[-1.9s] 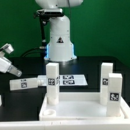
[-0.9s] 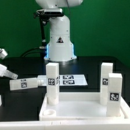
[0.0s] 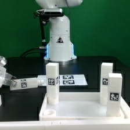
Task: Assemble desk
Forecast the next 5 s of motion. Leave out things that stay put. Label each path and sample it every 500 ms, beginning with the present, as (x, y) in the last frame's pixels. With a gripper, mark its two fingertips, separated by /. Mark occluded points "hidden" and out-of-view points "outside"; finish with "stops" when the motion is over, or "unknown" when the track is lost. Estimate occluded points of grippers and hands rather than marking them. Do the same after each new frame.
white desk leg: (26, 84) (26, 84) (26, 84) (23, 81) (20, 79) (16, 74) (14, 66) (21, 64) (33, 67) (43, 73) (51, 79)
gripper: (14, 80)/(14, 85) (18, 82)/(18, 87) (19, 83)/(19, 86) (17, 80)/(18, 81) (13, 75)/(14, 76) (6, 68)/(9, 67) (5, 59)/(11, 58) (16, 56)/(24, 55) (30, 59)/(41, 59) (39, 64)/(50, 65) (46, 70)/(57, 70)

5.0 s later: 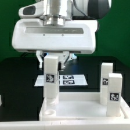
white desk leg: (51, 79) (48, 85) (51, 88) (50, 92) (48, 93) (48, 93) (49, 94) (52, 95) (52, 96) (52, 96) (51, 96)
gripper: (46, 70)/(57, 70) (43, 76)/(54, 77) (45, 79)/(57, 80) (44, 83)/(55, 84) (39, 84)/(60, 86) (34, 80)/(60, 79) (39, 84)/(64, 83) (46, 83)/(56, 84) (50, 84)/(52, 87) (45, 82)/(57, 83) (39, 83)/(65, 82)

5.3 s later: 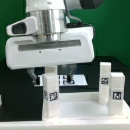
white desk leg: (51, 96) (52, 97) (50, 96) (45, 96) (38, 96) (38, 96) (38, 96) (38, 96) (40, 96) (48, 96) (51, 97)
white desk top with attached legs: (83, 101) (84, 101) (83, 101) (80, 102) (73, 102) (71, 102) (71, 102) (71, 102) (73, 102) (82, 101) (83, 102)
gripper: (40, 84)/(66, 82) (51, 82)/(58, 83) (61, 85)/(61, 85) (58, 82)/(61, 82) (45, 80)/(70, 80) (45, 69)/(71, 68) (22, 73)/(50, 71) (25, 86)/(52, 83) (32, 85)/(44, 85) (44, 84)/(50, 87) (52, 84)/(51, 88)

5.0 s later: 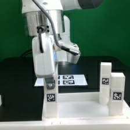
gripper: (52, 84)/(51, 88) (47, 83)/(61, 88) (41, 84)/(67, 85) (46, 84)/(59, 85) (49, 84)/(53, 87) (54, 84)/(52, 88) (47, 84)/(60, 89) (38, 85)/(63, 85) (43, 86)/(54, 86) (45, 85)/(54, 86) (45, 85)/(54, 86)

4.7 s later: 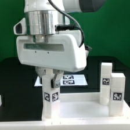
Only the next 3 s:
gripper: (45, 85)/(54, 86) (45, 85)/(54, 86) (48, 84)/(50, 87) (52, 84)/(48, 88) (54, 84)/(46, 89) (54, 84)/(45, 92) (54, 84)/(46, 92)

